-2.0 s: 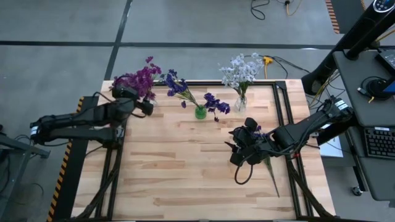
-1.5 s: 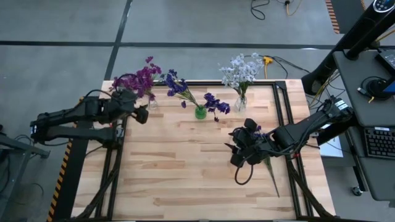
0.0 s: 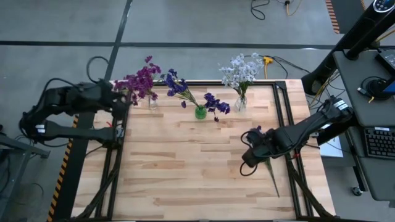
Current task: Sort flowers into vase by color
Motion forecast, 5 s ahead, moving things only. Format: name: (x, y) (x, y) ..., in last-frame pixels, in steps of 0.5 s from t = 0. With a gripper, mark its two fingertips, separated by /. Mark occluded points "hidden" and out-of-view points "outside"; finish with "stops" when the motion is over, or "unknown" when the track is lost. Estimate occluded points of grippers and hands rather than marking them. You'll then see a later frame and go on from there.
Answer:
dark purple flower with long stem: (265, 154) (265, 154) (267, 152) (261, 154) (242, 153) (226, 139) (213, 116) (202, 97) (200, 93) (198, 89) (197, 90)
dark purple flower sprig: (214, 107) (214, 107) (214, 107) (214, 107) (214, 107) (215, 106) (215, 104) (216, 102) (216, 100) stops
robot's left gripper: (126, 96)/(134, 104) (124, 83)/(130, 91) (126, 79)/(132, 89) (131, 80)/(137, 90) stops
robot's right gripper: (250, 152)/(256, 146) (259, 158)/(270, 152) (261, 157)/(270, 153) (260, 156)/(262, 155) (253, 158)/(253, 158) (216, 154)/(216, 154) (201, 123)/(201, 123) (199, 100)/(199, 100) (201, 94)/(201, 94) (198, 92)/(198, 92) (197, 92)/(197, 92)

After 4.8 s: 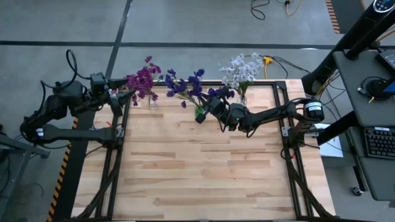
dark purple flower sprig: (181, 91) (181, 91) (181, 91) (181, 92) (180, 93) (180, 96) (180, 98) (181, 107) stops
robot's left gripper: (130, 80)/(137, 91) (130, 80)/(137, 91) (130, 80)/(137, 91) (130, 80)/(137, 91) (130, 80)/(137, 91) (130, 80)/(137, 91) (130, 80)/(137, 91) (130, 80)/(137, 91) (130, 80)/(137, 91) (130, 79)/(137, 90) (140, 88)/(143, 101)
robot's right gripper: (197, 92)/(197, 92) (197, 92)/(197, 92) (197, 92)/(197, 92) (197, 90)/(197, 90) (197, 91)/(197, 91) (197, 93)/(197, 93) (197, 93)/(197, 93) (196, 95)/(196, 95) (193, 100)/(197, 95) (195, 107)/(201, 100) (203, 120)/(208, 111)

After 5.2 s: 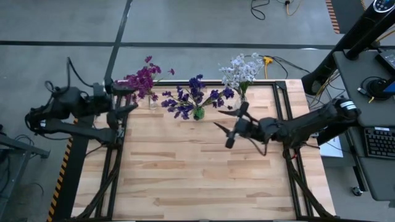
robot's left gripper: (137, 91)/(139, 105) (143, 104)/(145, 117) (143, 116)/(141, 129) (147, 131)/(143, 143) (156, 135)/(152, 147) (157, 132)/(155, 144) (159, 134)/(157, 145) stops
robot's right gripper: (213, 121)/(217, 111) (232, 120)/(235, 111) (241, 119)/(245, 111) (246, 116)/(250, 108) (251, 114)/(254, 107) (254, 119)/(257, 110) (250, 122)/(253, 114) stops

